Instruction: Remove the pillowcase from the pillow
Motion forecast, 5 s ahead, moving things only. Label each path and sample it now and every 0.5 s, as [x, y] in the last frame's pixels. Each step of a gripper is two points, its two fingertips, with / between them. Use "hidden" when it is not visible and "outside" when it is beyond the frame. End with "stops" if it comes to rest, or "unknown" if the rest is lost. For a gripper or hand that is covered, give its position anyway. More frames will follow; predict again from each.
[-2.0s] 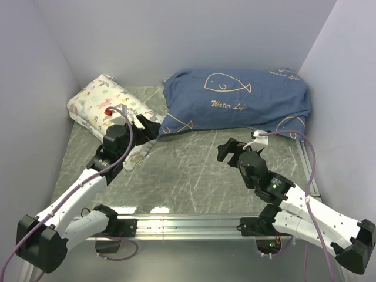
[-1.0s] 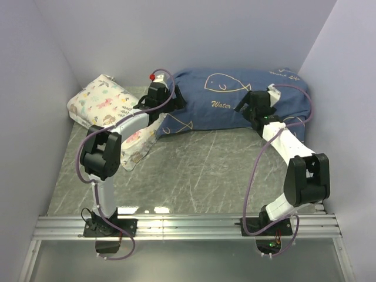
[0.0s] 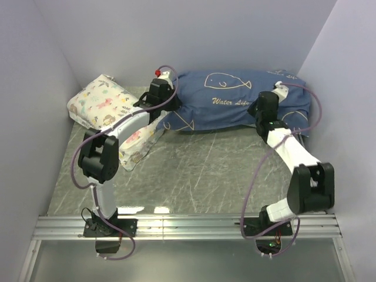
blue pillowcase: [237, 102] [241, 117] [221, 124] [213, 122] [204, 121] [194, 117] [193, 115] [193, 115] [193, 117] [193, 125] [194, 127]
white pillow: hidden hidden hidden hidden [209, 120] [202, 115] [200, 112] [200, 112] [199, 114] [196, 123] [197, 126]
robot's left gripper: [182, 104]/[182, 104] [180, 91]/[180, 91] [172, 96]/[173, 96] [153, 78]/[174, 74] [179, 106]/[200, 109] [189, 117]/[200, 119] [181, 104]/[200, 107] [185, 104]/[204, 108] [195, 105]/[215, 111] [220, 115]/[239, 124] [226, 121]/[244, 130]
robot's right gripper: [253, 104]/[253, 104] [268, 93]/[268, 93] [237, 89]/[237, 89] [222, 85]/[222, 85] [218, 80]/[226, 83] [241, 73]/[257, 82] [253, 106]/[268, 116] [258, 107]/[268, 120] [260, 115]/[260, 115] [247, 127]/[248, 128] [259, 135]/[272, 145]

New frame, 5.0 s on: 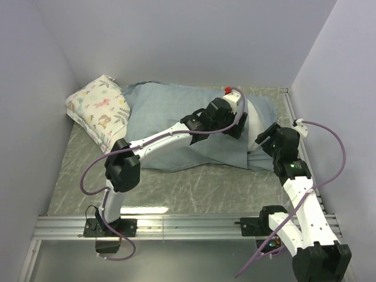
blue pillowcase: [194, 127] [194, 127] [193, 127] [193, 126] [193, 126] [193, 126] [192, 126] [192, 125] [191, 124] [189, 125] [186, 132]
robot's left gripper: [226, 121]/[244, 130] [230, 122]/[242, 127] [222, 118]/[222, 118] [223, 113]/[231, 118] [243, 110]/[258, 124] [244, 127]/[255, 144] [247, 128]/[256, 145] [253, 133]/[253, 133] [246, 118]/[246, 118] [236, 110]/[236, 110] [225, 121]/[225, 121]
robot's right gripper: [259, 135]/[272, 145] [273, 147]/[274, 148] [274, 152]/[274, 152] [265, 147]/[265, 147] [265, 146]/[265, 146] [265, 145]/[265, 145] [265, 146]/[265, 146] [264, 143]/[264, 143] [269, 140]/[269, 140] [274, 137]/[274, 137] [264, 126]/[270, 132]

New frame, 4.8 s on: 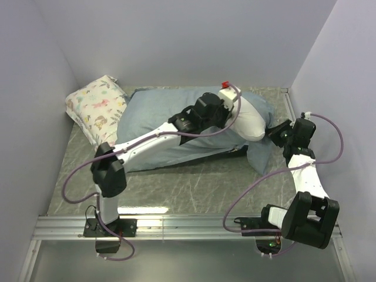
blue pillowcase: [187, 128] [185, 137] [182, 146] [169, 151] [167, 144] [185, 149] [180, 153] stops
white pillow: [194, 125] [189, 133] [185, 142] [179, 150] [181, 137] [201, 136] [203, 142] [200, 146] [206, 149] [208, 150] [209, 150]
robot's left gripper: [230, 114]/[230, 115] [225, 125]/[225, 125] [225, 142]/[225, 142] [208, 153]/[208, 153] [207, 127]/[207, 127] [232, 99]/[232, 99] [238, 109]/[238, 109] [240, 128]/[240, 128] [225, 127]/[240, 133] [196, 128]/[215, 132] [204, 130]/[204, 130]
robot's right gripper: [267, 131]/[267, 131] [261, 119]/[273, 126] [256, 133]/[260, 134] [266, 143]/[266, 143] [251, 131]/[251, 131] [244, 131]/[247, 134] [241, 146]/[248, 153] [253, 135]/[266, 144] [249, 128]/[267, 136] [242, 133]/[260, 140] [250, 135]/[266, 144]

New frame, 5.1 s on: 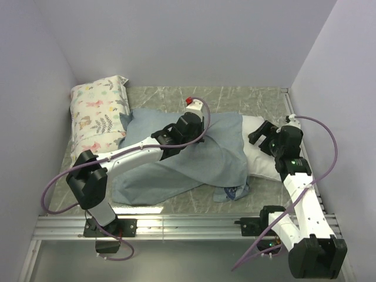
blue pillowcase: [179, 155] [181, 152] [190, 149] [193, 146] [187, 145] [183, 144] [183, 142] [184, 132] [179, 122] [180, 131] [177, 132]
white pillow: [209, 150] [216, 144] [226, 139] [228, 140] [222, 141] [218, 142] [218, 140] [225, 132] [230, 124] [226, 134] [217, 145]
robot's left gripper: [203, 130]/[203, 130] [205, 116]/[205, 116] [168, 73]/[168, 73] [160, 124]/[177, 124] [161, 136]/[178, 136] [169, 140]/[171, 140] [171, 136]/[171, 136] [170, 102]/[170, 102] [134, 80]/[134, 80] [136, 92]/[136, 92] [131, 81]/[148, 76]
robot's right gripper: [250, 135]/[265, 144] [249, 131]/[249, 131] [282, 118]/[282, 118] [278, 128]/[278, 128] [256, 126]/[270, 133] [249, 131]/[267, 135] [230, 134]/[250, 137] [239, 124]/[239, 124] [254, 109]/[254, 109] [253, 120]/[253, 120] [233, 148]/[233, 148]

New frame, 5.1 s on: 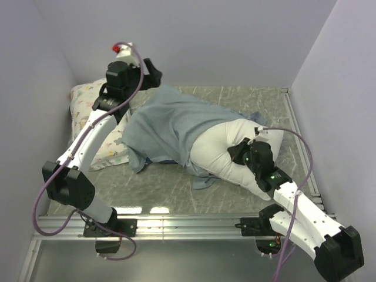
blue pillowcase: [177, 132] [174, 137] [174, 136] [172, 136] [171, 138] [169, 144] [169, 144] [169, 144] [173, 147] [187, 151] [185, 139]
white pillow: [215, 147] [209, 148] [210, 147] [210, 137] [211, 135] [209, 140] [210, 141] [210, 139] [221, 135] [239, 136] [233, 131]
robot's left gripper: [143, 75]/[161, 73] [182, 104]/[196, 109] [186, 106]/[186, 106] [156, 87]/[156, 87] [156, 87]/[156, 87] [162, 87]/[174, 88] [157, 108]/[175, 109] [157, 159]/[175, 160] [165, 158]/[166, 158] [156, 93]/[156, 93] [176, 87]/[193, 89]
robot's right gripper: [229, 150]/[229, 150] [220, 152]/[220, 152] [223, 150]/[223, 150] [244, 144]/[244, 144] [252, 138]/[252, 138] [228, 142]/[245, 144] [218, 164]/[236, 164] [225, 156]/[225, 156] [228, 143]/[228, 143] [236, 109]/[236, 109] [229, 111]/[229, 111]

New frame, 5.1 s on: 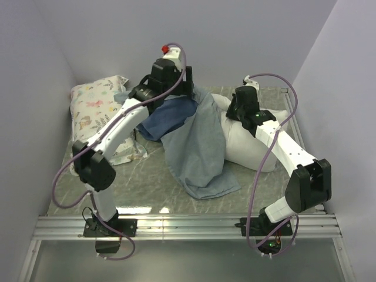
blue pillowcase: [184, 137] [184, 135] [178, 136] [174, 136] [172, 136] [172, 134] [173, 133] [172, 134] [173, 135] [176, 138] [184, 144]
white pillow: [232, 130] [232, 130] [230, 131] [221, 129] [218, 130] [220, 127] [229, 123] [232, 123] [233, 121] [235, 119] [240, 118]
robot's left gripper: [176, 84]/[194, 86] [190, 108]/[210, 113] [187, 110]/[187, 110] [168, 105]/[168, 105] [169, 105]/[169, 105] [170, 103]/[170, 103] [151, 88]/[151, 88] [152, 97]/[152, 97] [153, 99]/[153, 99] [154, 100]/[154, 100] [161, 100]/[161, 100]
robot's right gripper: [229, 111]/[229, 111] [230, 111]/[230, 111] [226, 112]/[226, 112] [226, 108]/[234, 110] [201, 120]/[221, 117] [209, 122]/[210, 122] [246, 108]/[246, 108] [241, 113]/[250, 115] [192, 105]/[212, 99] [193, 107]/[193, 107] [216, 102]/[216, 102]

